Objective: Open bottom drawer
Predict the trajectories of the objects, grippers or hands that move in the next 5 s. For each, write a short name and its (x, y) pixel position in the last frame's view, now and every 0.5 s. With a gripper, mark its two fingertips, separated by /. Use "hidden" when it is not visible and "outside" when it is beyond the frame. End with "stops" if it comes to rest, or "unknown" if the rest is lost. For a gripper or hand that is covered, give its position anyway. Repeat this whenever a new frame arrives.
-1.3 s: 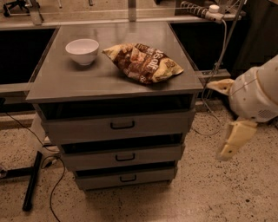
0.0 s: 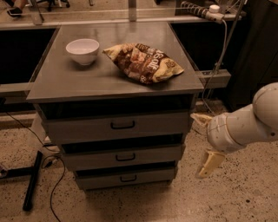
robot gripper with yellow fingers: (191, 115)/(199, 176) (190, 126)/(197, 181) (190, 131)/(196, 184) (190, 138)/(195, 190) (187, 149)/(192, 199) (183, 157)/(188, 205) (180, 159)/(184, 203) (177, 158)/(181, 201) (173, 159)/(178, 199) (168, 160)/(175, 197) (164, 163)/(171, 199)

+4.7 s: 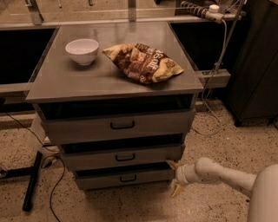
robot gripper with yellow fingers: (167, 161)/(173, 196) (163, 164)/(170, 200) (160, 167)/(166, 204) (158, 164)/(162, 198) (159, 162)/(161, 194) (160, 162)/(161, 192) (160, 162)/(161, 192) (160, 163)/(159, 190) (159, 164)/(157, 184) (158, 168)/(157, 182) (158, 170)/(157, 181)

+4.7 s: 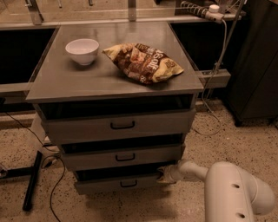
grey drawer with black handle: (125, 174) (125, 175) (125, 174) (125, 174) (126, 174) (126, 182) (126, 185) (126, 185) (126, 183) stops
robot gripper with yellow fingers: (158, 169)/(157, 181) (158, 169)/(157, 181) (158, 169)/(157, 181) (157, 169)/(157, 184) (160, 170)/(159, 191) (161, 182)/(161, 194) (162, 186)/(162, 196) (162, 186)/(162, 195) (161, 183)/(162, 196) (162, 177)/(163, 201) (163, 177)/(163, 201)

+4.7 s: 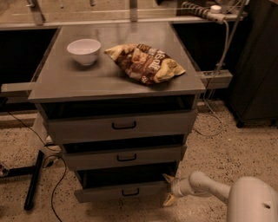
grey drawer with black handle: (126, 180) (126, 182) (126, 183) (126, 184) (126, 185) (126, 185) (126, 188) (126, 192) (127, 194) stops
robot gripper with yellow fingers: (163, 175)/(164, 205) (163, 178)/(163, 199) (162, 180)/(163, 198) (162, 181)/(163, 200) (162, 183)/(163, 202) (163, 181)/(165, 208) (163, 187)/(164, 209) (163, 195)/(164, 208) (164, 199)/(164, 212) stops

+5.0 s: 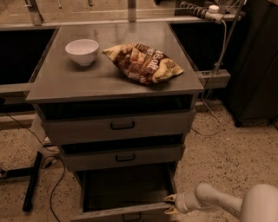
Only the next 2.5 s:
robot gripper with yellow fingers: (164, 199)/(165, 212) (165, 202)/(166, 215) (165, 205)/(167, 219) (165, 205)/(167, 218) (166, 202)/(167, 219) (167, 199)/(167, 219)

